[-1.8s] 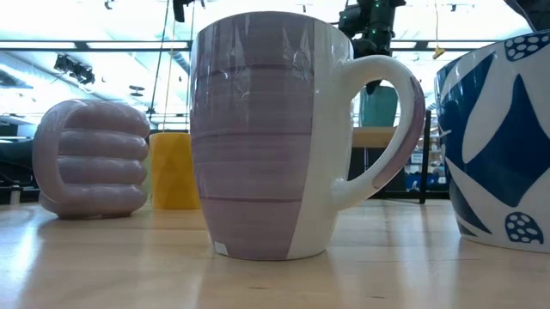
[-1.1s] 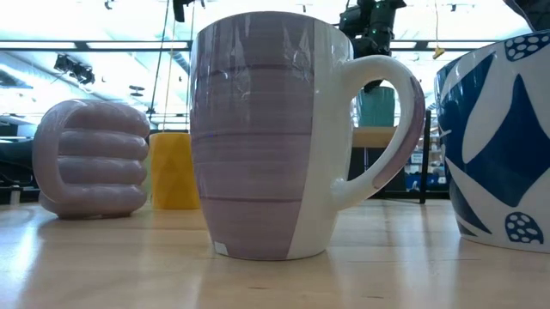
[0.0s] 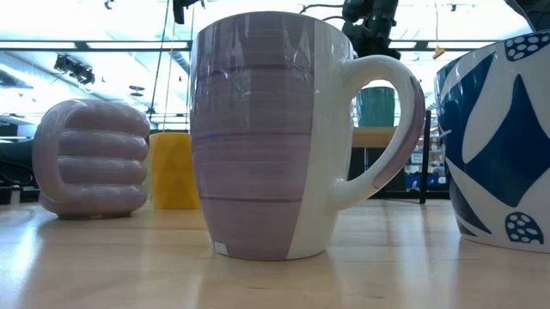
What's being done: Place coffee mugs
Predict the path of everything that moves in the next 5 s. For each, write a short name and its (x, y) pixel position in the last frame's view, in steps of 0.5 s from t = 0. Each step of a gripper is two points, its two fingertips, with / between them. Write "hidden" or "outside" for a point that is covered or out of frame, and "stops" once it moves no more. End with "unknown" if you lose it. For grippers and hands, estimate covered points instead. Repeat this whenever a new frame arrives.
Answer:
robot's right gripper: (361, 70)/(367, 73) (338, 66)/(343, 67) (349, 88)/(352, 89) (384, 94)/(386, 94) (383, 79)/(386, 80) (371, 63)/(376, 65) (368, 59)/(364, 60) (389, 54)/(384, 55) (396, 73)/(389, 74) (398, 90)/(389, 89) (388, 90)/(384, 90)

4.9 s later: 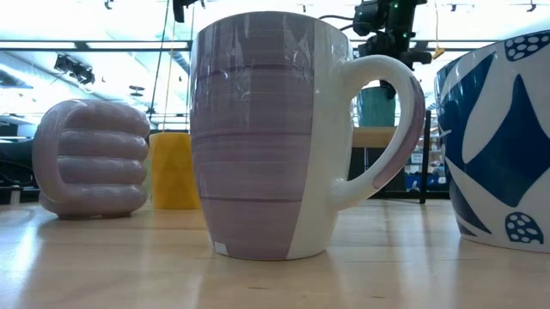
robot's left gripper: outside outside outside outside outside outside outside outside outside outside (202, 28)/(203, 9)
robot's right gripper: (390, 90)/(385, 90) (382, 89)/(380, 89) (376, 81)/(376, 82) (380, 83)/(380, 84) (381, 87)/(380, 88) (382, 88)/(380, 89) (377, 80)/(375, 81) (375, 74)/(374, 74) (365, 53)/(365, 52) (351, 23)/(354, 25) (354, 5)/(357, 11)

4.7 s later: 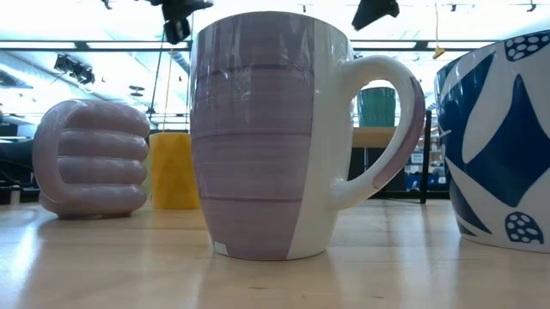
yellow faceted mug: (180, 171) (180, 171) (180, 171) (180, 171) (180, 171) (180, 171) (181, 164) (190, 131) (198, 97) (205, 70) hidden
robot's left gripper: (211, 7)/outside (206, 37)/(209, 19) (201, 76)/(208, 60) (186, 87)/(195, 76) (193, 127)/(201, 122) (196, 142)/(207, 140) (194, 157)/(205, 155) (187, 147)/(189, 147) (173, 85)/(173, 84) (205, 53)/(206, 52) (231, 62)/(231, 62)
robot's right gripper: (352, 16)/(355, 20) outside outside outside outside outside outside outside outside outside outside

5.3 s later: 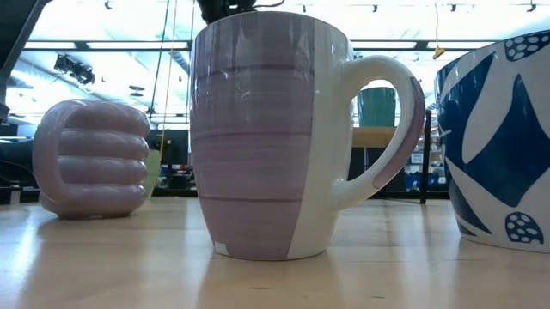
robot's left gripper: (243, 76)/(242, 75) (254, 96)/(253, 96) (243, 100)/(242, 100) (244, 99)/(243, 99) (243, 102)/(243, 102) stops

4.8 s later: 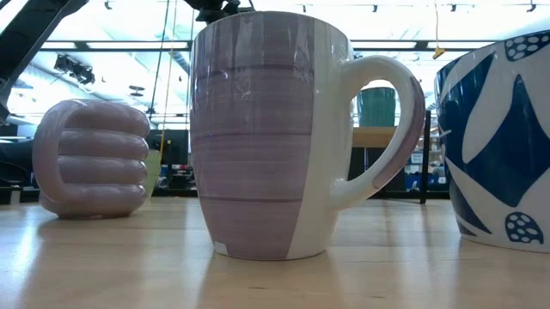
robot's left gripper: (243, 103)/(241, 104) (247, 102)/(246, 102) (249, 101)/(247, 102) (251, 99)/(249, 100) (253, 91)/(252, 93) (253, 58)/(255, 58) (222, 53)/(224, 45) (213, 64)/(216, 58) (160, 111)/(163, 109) (143, 132)/(145, 132) (142, 148)/(143, 147)

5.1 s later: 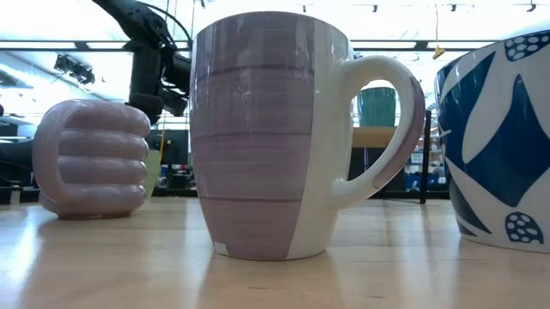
light green mug: (138, 174) (136, 174) (130, 173) (130, 163) (129, 159) (152, 160) (164, 159) (174, 158) (170, 162) stops
robot's left gripper: (142, 150)/(143, 150) (137, 160)/(138, 160) (132, 156)/(133, 155) (136, 141)/(138, 140) (130, 136)/(131, 135) (151, 139)/(152, 138) (151, 139)/(148, 139) (153, 140)/(149, 140) (155, 140)/(147, 140) (159, 141)/(147, 140) (161, 141)/(144, 140)

